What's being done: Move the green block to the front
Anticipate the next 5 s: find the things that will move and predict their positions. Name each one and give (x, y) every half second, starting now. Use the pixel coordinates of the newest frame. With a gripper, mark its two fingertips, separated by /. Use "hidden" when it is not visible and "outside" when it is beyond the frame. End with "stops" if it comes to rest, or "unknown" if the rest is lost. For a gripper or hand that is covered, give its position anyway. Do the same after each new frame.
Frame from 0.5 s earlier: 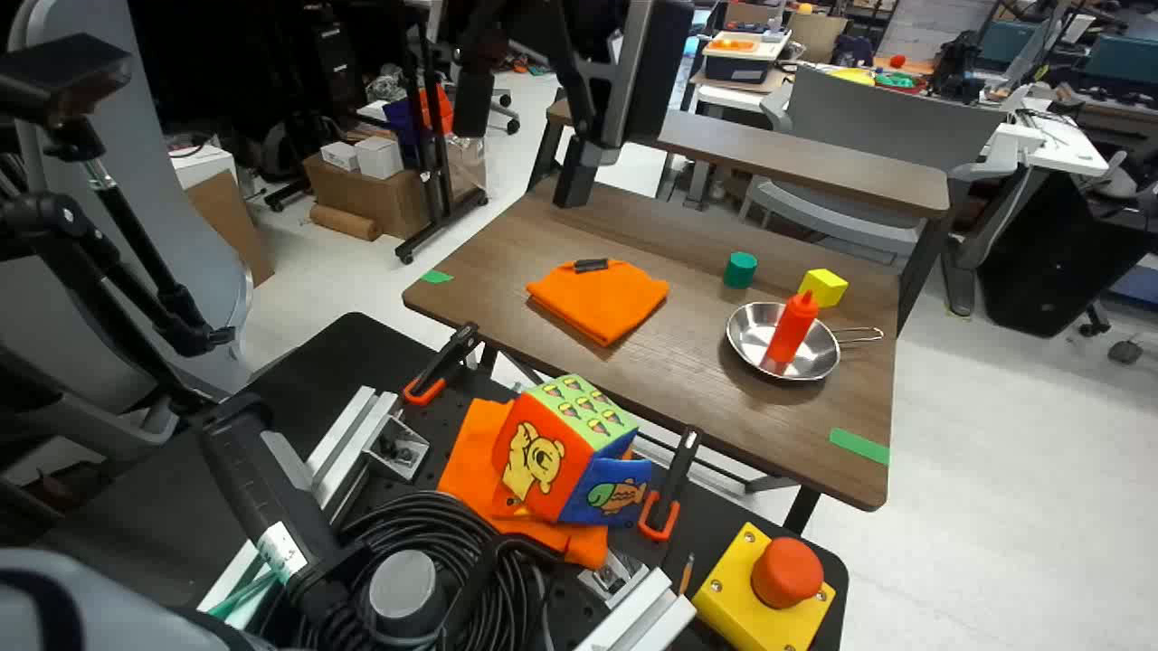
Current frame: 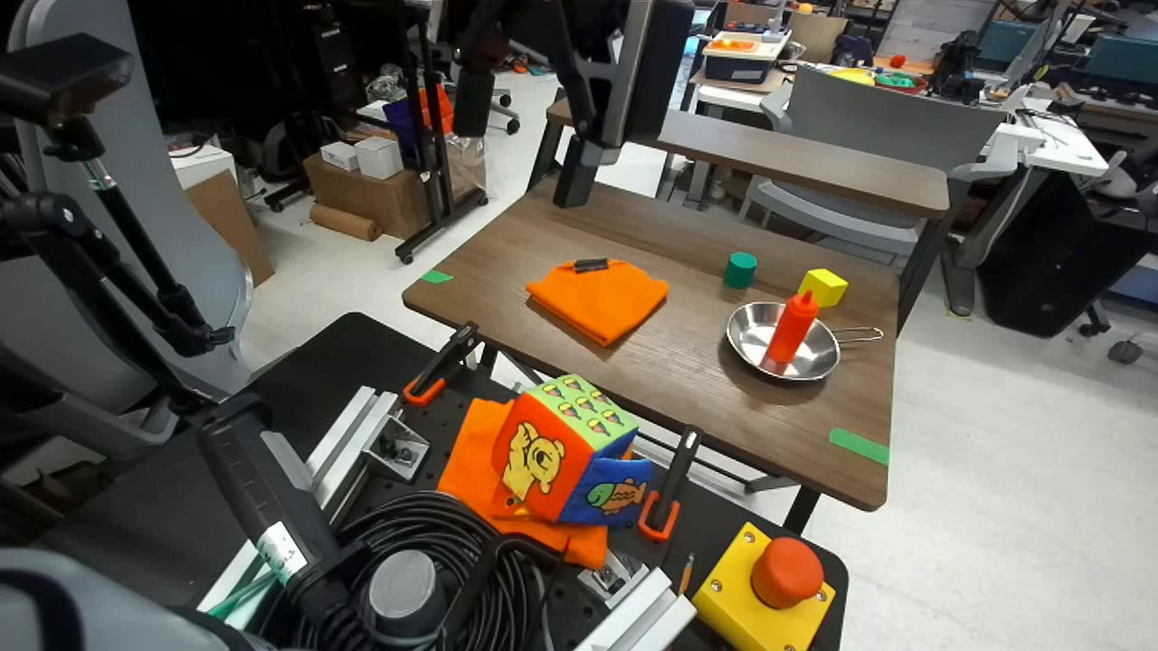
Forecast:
green cylindrical block: (740, 269) (740, 269) (740, 269) (740, 269) (740, 269) (740, 269) (740, 269) (740, 269) (740, 269) (741, 271) (746, 234)
gripper: (571, 202)/(476, 139) (571, 202)/(477, 140) (679, 164)/(590, 112) (878, 129)/(778, 98) (893, 160)/(810, 138) (817, 186)/(750, 171) (804, 215)/(739, 206) (791, 251)/(727, 243) (775, 275)/(713, 267) (761, 283)/(719, 278) (767, 269)/(739, 266)

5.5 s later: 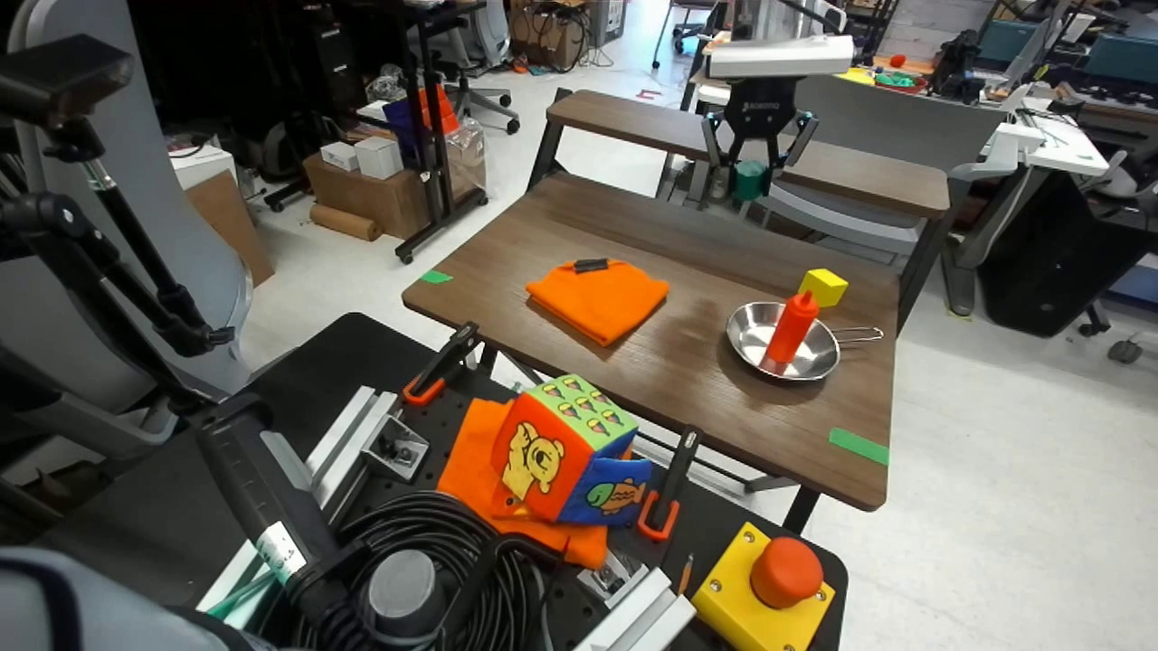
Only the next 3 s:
green cylindrical block: (747, 181) (738, 193) (709, 269) (735, 357) (767, 404) (786, 429) (787, 429)
gripper: (764, 195)/(733, 194) (757, 206)/(723, 205) (728, 287)/(692, 283) (746, 390)/(706, 381) (784, 430)/(744, 415) (802, 452)/(764, 437) (823, 453)/(752, 427)

